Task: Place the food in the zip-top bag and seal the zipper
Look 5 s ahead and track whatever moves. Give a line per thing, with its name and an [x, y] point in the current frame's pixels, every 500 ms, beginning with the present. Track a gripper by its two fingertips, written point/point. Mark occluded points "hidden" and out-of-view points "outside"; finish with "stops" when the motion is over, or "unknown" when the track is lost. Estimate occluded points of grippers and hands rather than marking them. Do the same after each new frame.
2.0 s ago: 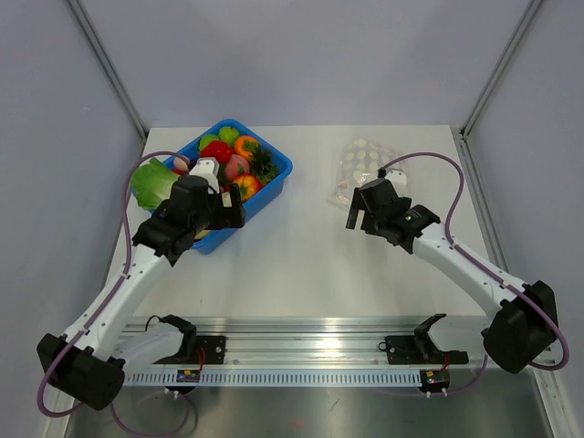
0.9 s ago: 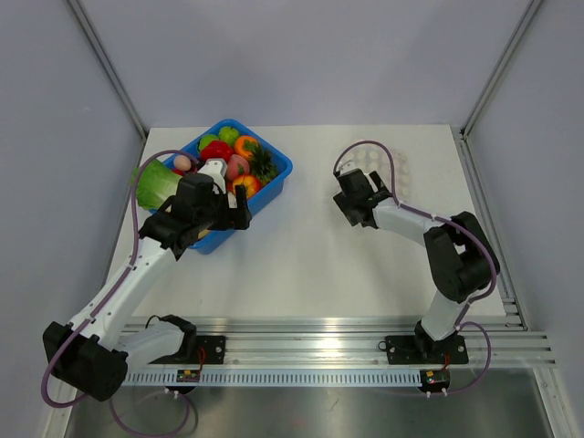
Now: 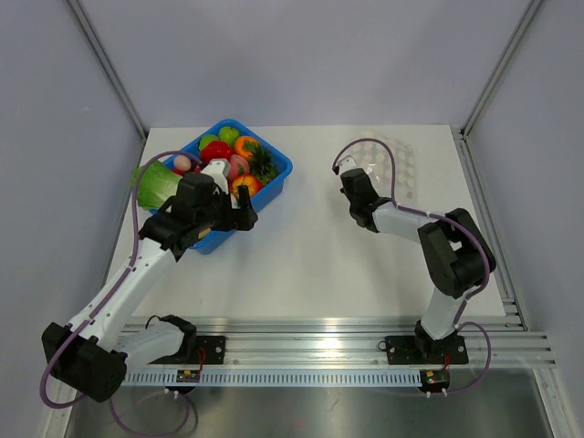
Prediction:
clear polka-dot zip-top bag: [381, 171] [383, 168] [381, 171] [382, 170] [382, 168] [365, 196] [360, 213] [362, 220] stops
robot's left gripper: [226, 215]/[257, 216] [243, 215]/[271, 218] [244, 217]/[272, 219] [246, 217]/[274, 220] [251, 221]/[278, 224] [282, 220]/[307, 225] [306, 224]/[329, 227] [315, 229]/[330, 228] [329, 221]/[329, 221] stops
robot's right gripper: [370, 195]/[370, 195] [363, 198]/[379, 191] [369, 208]/[383, 197] [373, 199]/[381, 192] [374, 181]/[374, 181] [358, 191]/[358, 191] [349, 209]/[349, 209] [347, 211]/[347, 211] [332, 217]/[358, 220] [334, 218]/[355, 218] [344, 217]/[354, 217]

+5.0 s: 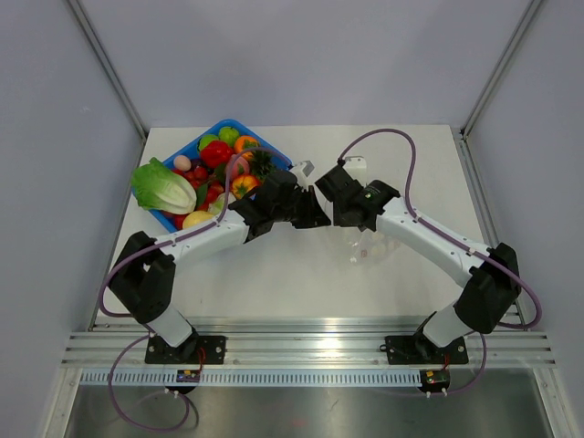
clear polka-dot zip-top bag: [364, 224] [360, 228] [360, 228] [363, 222] [353, 229] [342, 234] [341, 234] [339, 231] [335, 227] stops
robot's left gripper: [330, 222]/[330, 222] [328, 224]/[328, 224] [328, 224]/[328, 224] [322, 216]/[322, 216] [309, 225]/[309, 225] [302, 229]/[302, 229] [302, 229]/[302, 229] [288, 218]/[308, 226] [225, 183]/[251, 184] [199, 152]/[227, 140] [203, 162]/[225, 142]
robot's right gripper: [343, 217]/[354, 217] [336, 217]/[361, 216] [349, 226]/[357, 226] [355, 217]/[355, 217] [342, 222]/[342, 222] [325, 223]/[331, 223] [328, 221]/[329, 221] [327, 221]/[327, 221] stops

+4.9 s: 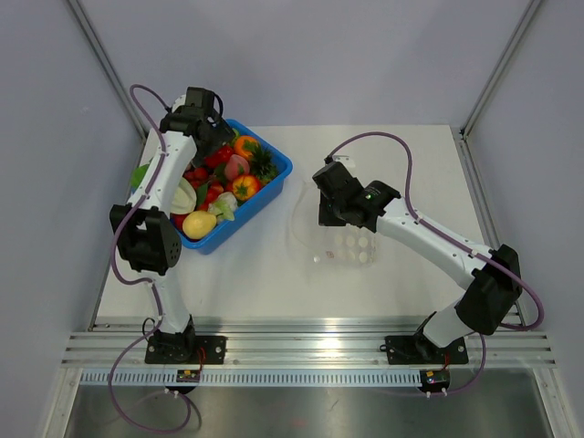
clear polka-dot zip-top bag: [333, 226] [333, 226] [331, 226] [330, 226] [328, 225] [326, 225] [325, 225] [321, 222] stops
red bell pepper: [216, 153] [217, 154] [216, 160] [215, 166] [224, 177] [277, 203] [304, 216] [340, 239] stops
robot's left gripper: [204, 161]/[227, 142] [205, 163]/[225, 140] [208, 164]/[220, 149] [199, 166]/[214, 153] [216, 180]/[236, 174] [269, 206]/[285, 205] [287, 215]/[303, 213] [278, 191]/[299, 192] [223, 167]/[244, 165] [216, 167]/[238, 165] [219, 160]/[245, 158]

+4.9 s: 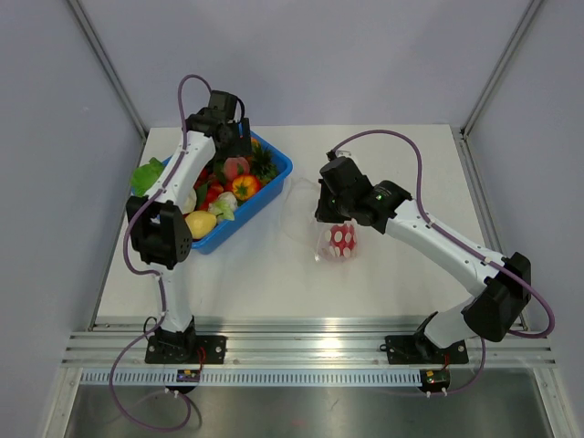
red bell pepper: [341, 240] [341, 240] [341, 240] [341, 240] [341, 239] [335, 238] [329, 237] [330, 241] stops
pink peach: [236, 168] [236, 168] [235, 168] [227, 156] hidden [280, 196] [288, 202] [304, 219] [311, 218] [315, 218] [321, 214]
robot's left gripper: [219, 158]/[245, 156] [221, 166]/[248, 163] [226, 176]/[248, 174] [216, 161]/[240, 157] [210, 157]/[236, 153] [261, 195]/[282, 195] [282, 206]/[302, 206] [284, 198]/[308, 198] [268, 201]/[290, 202] [280, 214]/[282, 214] [292, 201]/[292, 201]
robot's right gripper: [317, 215]/[317, 215] [317, 215]/[317, 215] [317, 215]/[317, 215] [317, 215]/[317, 215] [314, 215]/[314, 215] [306, 208]/[306, 208] [307, 207]/[307, 207] [310, 211]/[310, 211] [313, 211]/[313, 211] [317, 211]/[317, 211] [336, 201]/[336, 201]

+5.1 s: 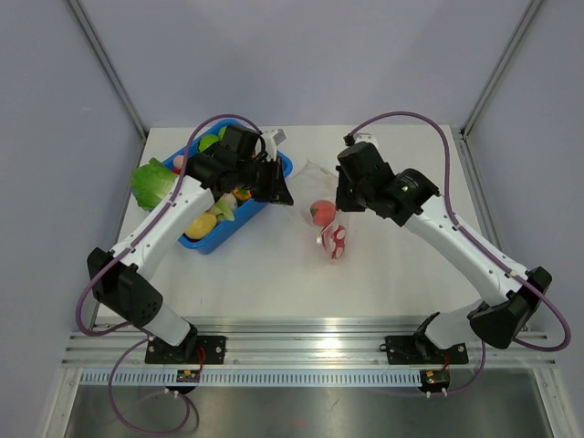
clear polka-dot zip-top bag: [321, 210] [329, 221] [330, 221] [326, 218] [320, 215] [320, 215] stops
red bell pepper: [334, 241] [345, 251] [346, 250] [348, 246] [339, 244] stops
pink peach: [323, 213] [337, 221] [335, 223] [332, 222] [321, 221] [320, 221] stops
orange-red tomato: [245, 188] [245, 188] [245, 188] [245, 188] [245, 188] [245, 188] [245, 188] [242, 184] [232, 168] [241, 168] [278, 183]
robot's left gripper: [293, 202]/[293, 202] [296, 209]/[296, 209] [297, 212]/[297, 212] [284, 193]/[299, 195] [236, 177]/[263, 173] [230, 182]/[259, 178] [234, 186]/[261, 182] [226, 179]/[252, 175] [216, 164]/[243, 159] [219, 159]/[247, 156] [262, 171]/[287, 173]
robot's right gripper: [338, 200]/[338, 200] [339, 210]/[340, 210] [340, 211]/[340, 211] [336, 205]/[336, 205] [331, 204]/[331, 204] [331, 204]/[331, 204] [330, 205]/[330, 205] [329, 205]/[329, 205] [325, 205]/[325, 205] stops

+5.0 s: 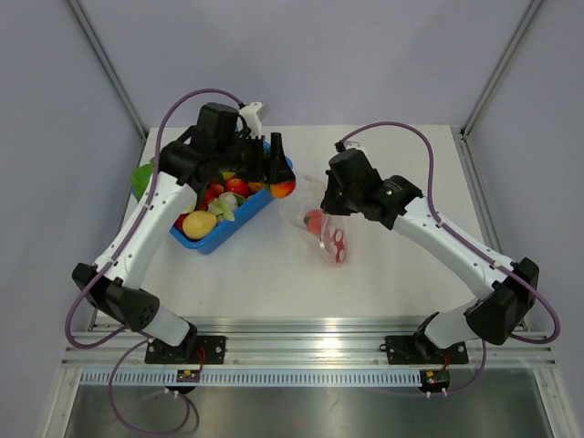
orange-red tomato: [281, 184] [303, 208] [312, 231] stops
red lychee bunch with leaves: [203, 181] [203, 181] hidden [203, 181] [203, 181] [203, 181] [203, 178] [207, 155] [243, 167] [282, 195] [301, 209]
robot's left gripper: [267, 173]/[292, 176] [290, 187]/[313, 189] [287, 182]/[310, 184] [239, 158]/[255, 156] [198, 176]/[229, 176] [200, 179]/[218, 180] [206, 175]/[207, 175] [194, 143]/[194, 143] [235, 155]/[235, 155] [274, 181]/[274, 181] [292, 198]/[293, 198]

